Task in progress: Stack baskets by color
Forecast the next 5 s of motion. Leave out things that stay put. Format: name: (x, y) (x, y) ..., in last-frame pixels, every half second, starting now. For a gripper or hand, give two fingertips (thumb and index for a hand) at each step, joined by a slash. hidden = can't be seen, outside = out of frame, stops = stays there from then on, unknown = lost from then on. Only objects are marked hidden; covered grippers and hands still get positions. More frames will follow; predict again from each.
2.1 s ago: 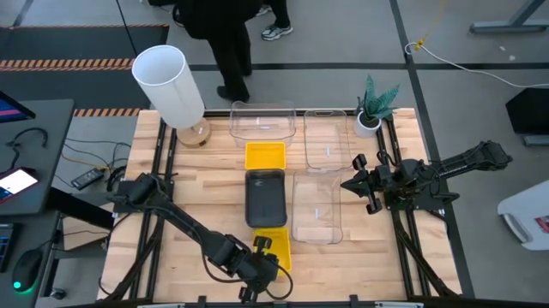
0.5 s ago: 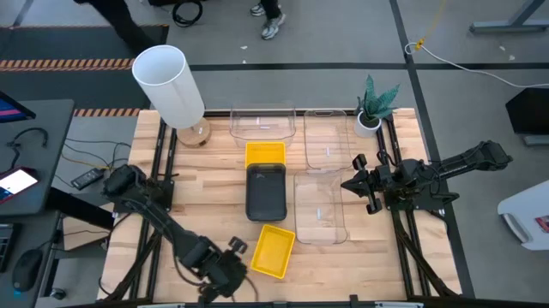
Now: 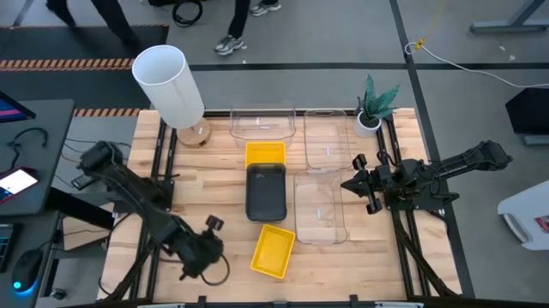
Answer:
deep yellow basket: (265, 157) (265, 157) (265, 157) (265, 157) (265, 157) (265, 157) (256, 157) (244, 159) (233, 161) stops
robot's left gripper: (221, 248)/(219, 252) (225, 211)/(225, 212) (231, 175)/(231, 176) (241, 147)/(241, 147) (253, 150)/(255, 152) (251, 156)/(251, 156) (242, 159)/(242, 159) (225, 166)/(225, 166) (215, 162)/(215, 163) (212, 159)/(214, 162) (221, 161)/(223, 169)

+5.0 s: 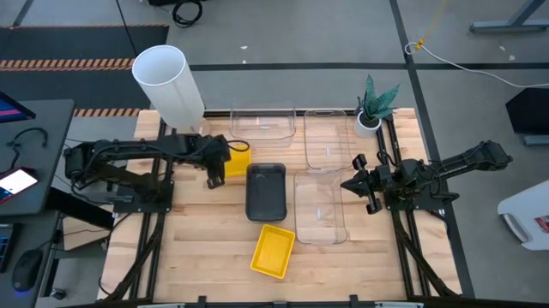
deep yellow basket: (231, 162) (231, 162) (231, 162) (226, 164) (211, 165) (216, 154) (241, 169) (244, 220) (243, 254) (253, 254) (262, 254)
robot's left gripper: (221, 161)/(223, 169) (228, 166)/(230, 178) (226, 175)/(228, 183) (219, 181)/(219, 181) (207, 184)/(207, 184) (215, 170)/(215, 170) (236, 176)/(236, 177) (234, 225)/(234, 225) (236, 262)/(236, 262) (255, 258)/(255, 258) (262, 239)/(262, 239)

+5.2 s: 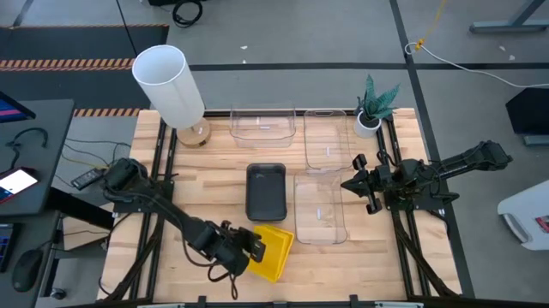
shallow yellow basket: (273, 251) (265, 260) (257, 270) stops
deep yellow basket: (266, 254) (261, 263) (257, 271) stops
robot's left gripper: (260, 237)/(260, 237) (245, 254)/(245, 254) (246, 256)/(240, 253) (248, 257)/(240, 256) (242, 254)/(238, 257) (247, 233)/(244, 237) (239, 211)/(237, 215) (228, 191)/(228, 195) (221, 186)/(221, 189) (216, 181)/(216, 184) (211, 179)/(211, 182)
robot's right gripper: (342, 185)/(341, 184) (342, 185)/(341, 184) (342, 185)/(341, 184) (342, 185)/(341, 184) (342, 185)/(341, 184) (342, 185)/(341, 184) (348, 180)/(348, 179) (334, 173)/(334, 172) (314, 188)/(314, 187) (310, 204)/(310, 203) (315, 211)/(315, 210)

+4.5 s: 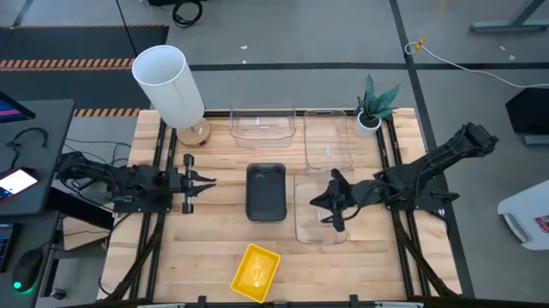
clear plastic bin: (320, 207) (320, 207) (320, 207) (320, 207) (319, 207) (319, 207) (323, 206) (330, 204) (324, 199) (323, 196) (323, 187)
robot's right gripper: (310, 204)/(310, 203) (315, 211)/(315, 210) (319, 224)/(320, 217) (319, 234)/(319, 226) (314, 250)/(315, 237) (316, 250)/(317, 237) (320, 246)/(320, 243) (327, 239)/(327, 239) (327, 242)/(327, 241) (325, 238)/(325, 237) (325, 234)/(325, 233)

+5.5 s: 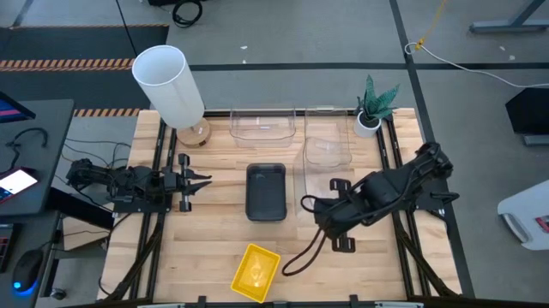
clear plastic bin: (322, 177) (317, 166) (313, 153) (319, 139) (330, 127) (332, 125) (332, 125) (331, 135) (330, 145) (329, 147) (328, 149)
clear plastic bin: (328, 138) (328, 138) (328, 138) (328, 138) (328, 138) (328, 138) (328, 138) (328, 142) (328, 147) (328, 150) (327, 153)
robot's right gripper: (328, 222)/(328, 222) (326, 214)/(326, 213) (319, 195)/(319, 194) (321, 176)/(321, 176) (331, 168)/(331, 168) (334, 161)/(334, 161) (331, 161)/(331, 161) (329, 171)/(329, 170) (326, 179)/(326, 177) (328, 188)/(329, 181) (322, 182)/(324, 172)

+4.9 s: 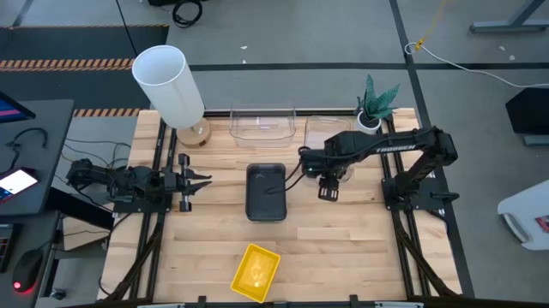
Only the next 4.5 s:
human hand: outside outside outside outside outside outside (304, 305)/(313, 291) (308, 302)/(307, 277) (304, 304)/(303, 282) (303, 304)/(300, 284)
robot's right gripper: (325, 185)/(327, 176) (310, 170)/(311, 160) (291, 152)/(293, 141) (286, 129)/(290, 120) (287, 123)/(291, 114) (280, 122)/(284, 114) (278, 116)/(279, 107) (297, 120)/(291, 113) (300, 126)/(293, 121) (297, 129)/(290, 127)

